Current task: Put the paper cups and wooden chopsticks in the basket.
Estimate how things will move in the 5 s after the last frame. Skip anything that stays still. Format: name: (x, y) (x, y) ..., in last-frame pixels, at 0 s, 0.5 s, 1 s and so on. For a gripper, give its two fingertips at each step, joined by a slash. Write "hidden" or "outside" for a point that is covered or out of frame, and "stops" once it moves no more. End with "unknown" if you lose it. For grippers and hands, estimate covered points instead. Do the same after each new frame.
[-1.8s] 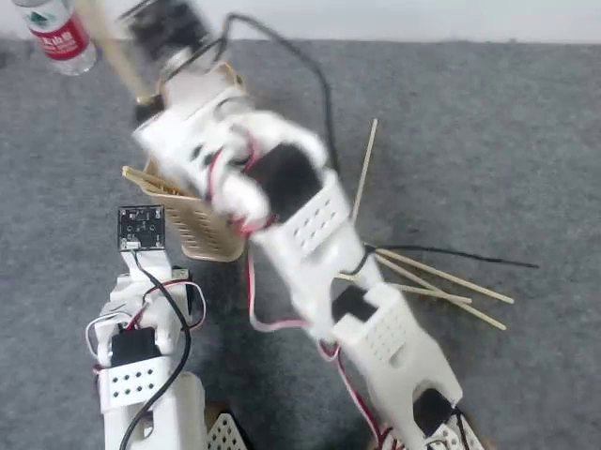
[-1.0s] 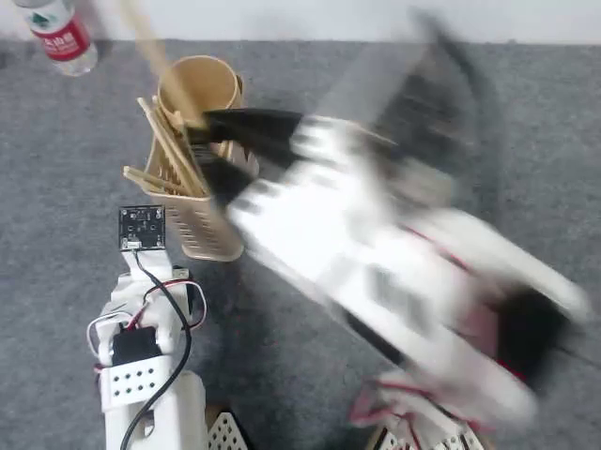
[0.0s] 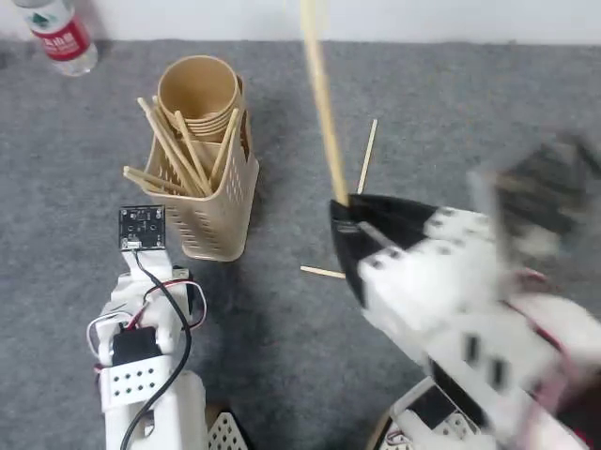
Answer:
wooden chopstick: (329, 141) (250, 126) (171, 111) (196, 141) (227, 165) stops
wooden chopstick: (362, 185) (362, 185) (362, 185) (362, 185) (362, 185) (362, 185) (362, 185) (362, 185) (362, 185) (357, 184) (349, 169)
left gripper: (158, 286)/(169, 286) (158, 286)/(169, 286) (158, 286)/(169, 286) (159, 286)/(170, 286) (160, 286)/(171, 286) (160, 286)/(171, 286) (148, 276)/(160, 275) (108, 310)/(117, 306) (60, 355)/(68, 348) (41, 375)/(48, 367) (41, 377)/(48, 368)
right gripper: (335, 203)/(352, 198) (256, 172)/(271, 166) (176, 141)/(190, 135) (177, 116)/(201, 100) (300, 62)/(334, 48) (372, 115)/(407, 110) (373, 147)/(407, 143) (363, 161)/(394, 158) (353, 175)/(380, 172) (350, 178)/(367, 177) (347, 161)/(356, 161)

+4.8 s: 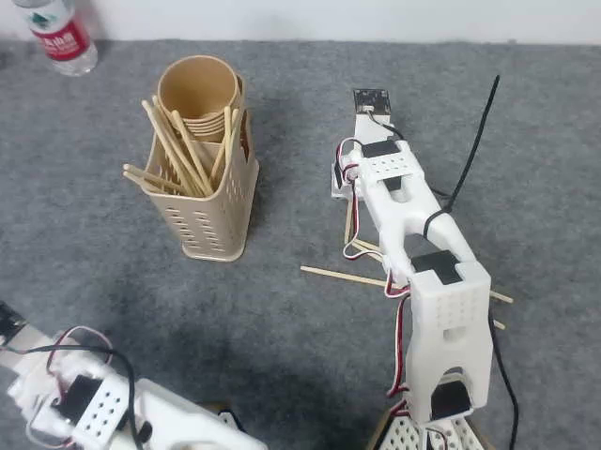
wooden chopstick: (353, 183) (343, 149) (282, 126) (175, 121) (116, 124) (159, 109) (202, 95) (234, 106) (258, 133) (156, 100) (116, 124)
right gripper: (351, 175)/(360, 175) (341, 140)/(350, 139) (272, 103)/(283, 100) (163, 100)/(177, 93) (123, 148)/(138, 140) (161, 128)/(177, 121) (200, 108)/(216, 101) (233, 131)/(250, 124) (262, 181)/(281, 174) (156, 114)/(168, 108) (121, 144)/(136, 129)

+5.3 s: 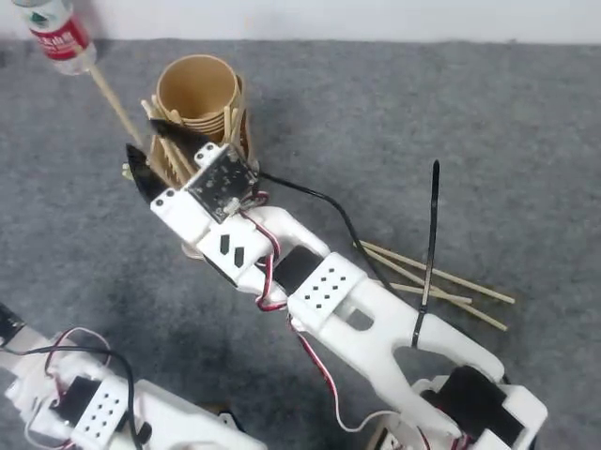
wooden chopstick: (141, 143) (173, 179) stops
right gripper: (130, 146)/(152, 122) (203, 92)/(251, 55) (445, 142)/(499, 128) (526, 258)/(532, 223) (570, 205)/(597, 234) (599, 235)/(599, 246) (538, 203)/(586, 216) (490, 104)/(540, 110) (455, 76)/(495, 75) (427, 153)/(457, 137) (408, 230)/(425, 207)

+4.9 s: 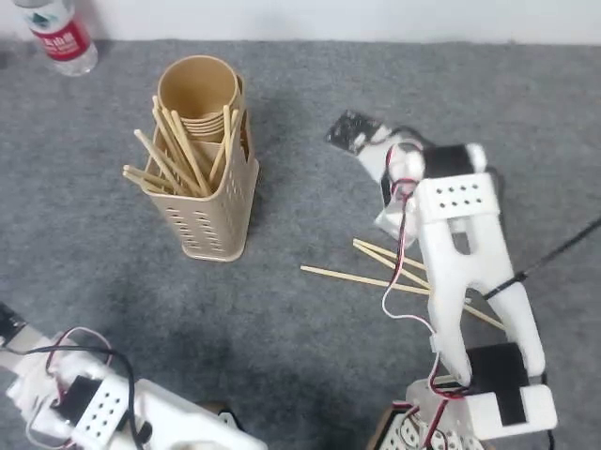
wooden chopstick: (434, 271) (434, 271) (434, 271) (422, 267) (415, 264) (415, 264) (414, 265) (412, 265) (413, 223) (405, 146) (416, 108)
wooden chopstick: (429, 286) (429, 286) (429, 286) (422, 288) stops
right gripper: (409, 223)/(427, 200) (402, 260)/(415, 238) (398, 268)/(408, 252) (391, 231)/(404, 212) (372, 203)/(390, 181) (376, 232)/(393, 210) (396, 265)/(406, 249) (396, 262)/(401, 255) (399, 218)/(404, 211) (385, 136)/(394, 127) (400, 76)/(415, 70)

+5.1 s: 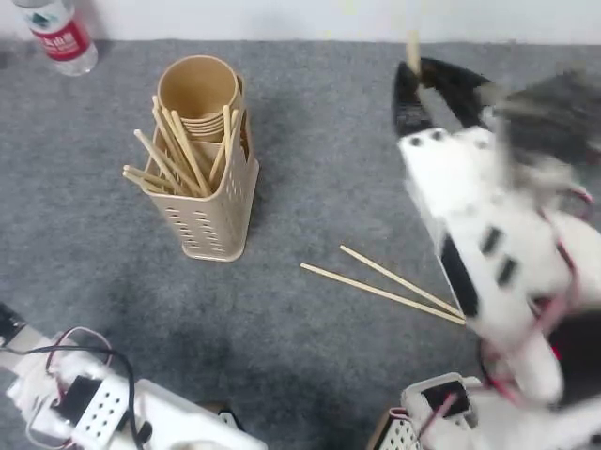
wooden chopstick: (420, 103) (413, 90) (311, 93) (209, 96) (127, 99) (125, 101) (123, 102) hidden (224, 159) stops
right gripper: (405, 67)/(422, 62) (424, 44)/(446, 47) (317, 66)/(336, 65) (210, 88)/(226, 82) (125, 107)/(138, 98) (128, 114)/(139, 105) (140, 117)/(155, 105) (167, 113)/(192, 94) (359, 107)/(393, 93) (430, 215)/(453, 196) (424, 256)/(439, 239)

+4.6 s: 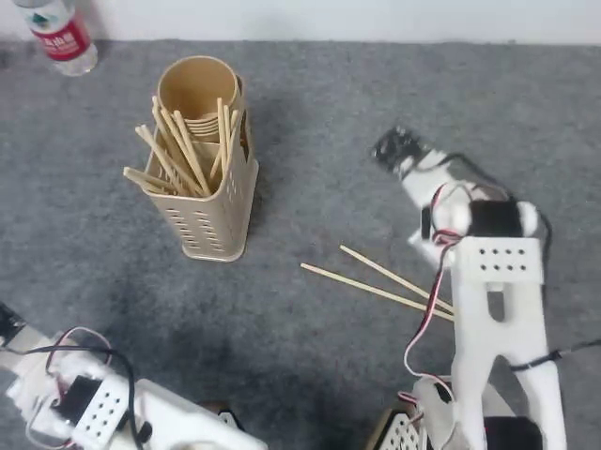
wooden chopstick: (417, 289) (415, 292) (413, 295) (404, 282) (368, 206) (332, 130) (237, 84) (164, 112) (200, 160) (203, 164) (203, 164)
right gripper: (437, 242)/(456, 221) (420, 259)/(435, 243) (404, 277)/(413, 265) (384, 275)/(390, 268) (353, 197)/(362, 190) (321, 119)/(333, 112) (227, 73)/(241, 65) (136, 79)/(155, 63) (191, 89)/(219, 65) (308, 149)/(334, 127) (373, 270)/(387, 249)

